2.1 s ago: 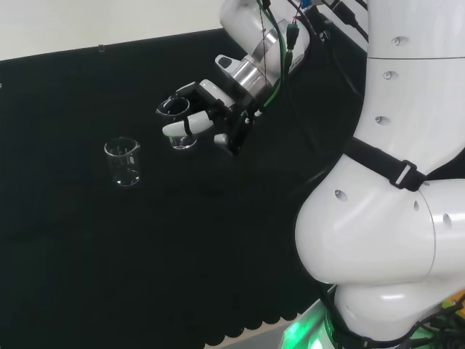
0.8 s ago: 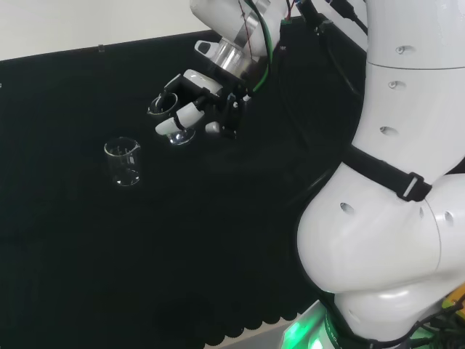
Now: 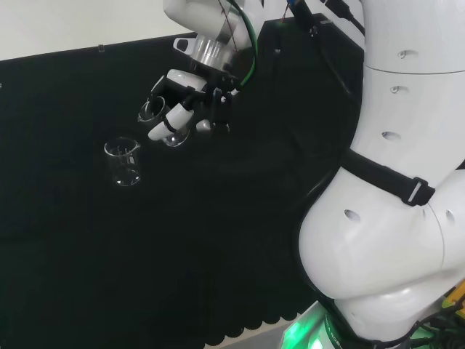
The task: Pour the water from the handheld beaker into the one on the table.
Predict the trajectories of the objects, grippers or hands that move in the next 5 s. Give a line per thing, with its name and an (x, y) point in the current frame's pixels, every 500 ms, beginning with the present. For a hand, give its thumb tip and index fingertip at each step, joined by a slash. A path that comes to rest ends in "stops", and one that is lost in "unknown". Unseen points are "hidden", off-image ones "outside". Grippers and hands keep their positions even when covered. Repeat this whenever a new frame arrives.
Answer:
clear glass beaker: (163, 121) (157, 126) (153, 129) (151, 128) (150, 126) (148, 126) (149, 126) (151, 125) (151, 125) (148, 126) (146, 127)
white and black robot hand: (150, 136)/(148, 103) (145, 142)/(139, 109) (142, 146)/(134, 114) (141, 146)/(133, 114) (139, 145)/(131, 115) (139, 146)/(130, 116) (141, 146)/(131, 117) (144, 146)/(133, 117) (145, 147)/(133, 119) (144, 149)/(132, 120) (142, 151)/(130, 122)

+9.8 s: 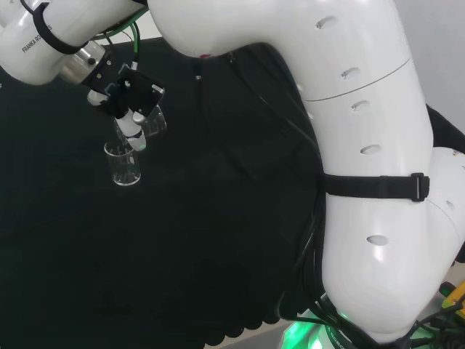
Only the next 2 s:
robot's hand: (132, 135) (130, 133) (132, 135) (134, 132) (134, 126)

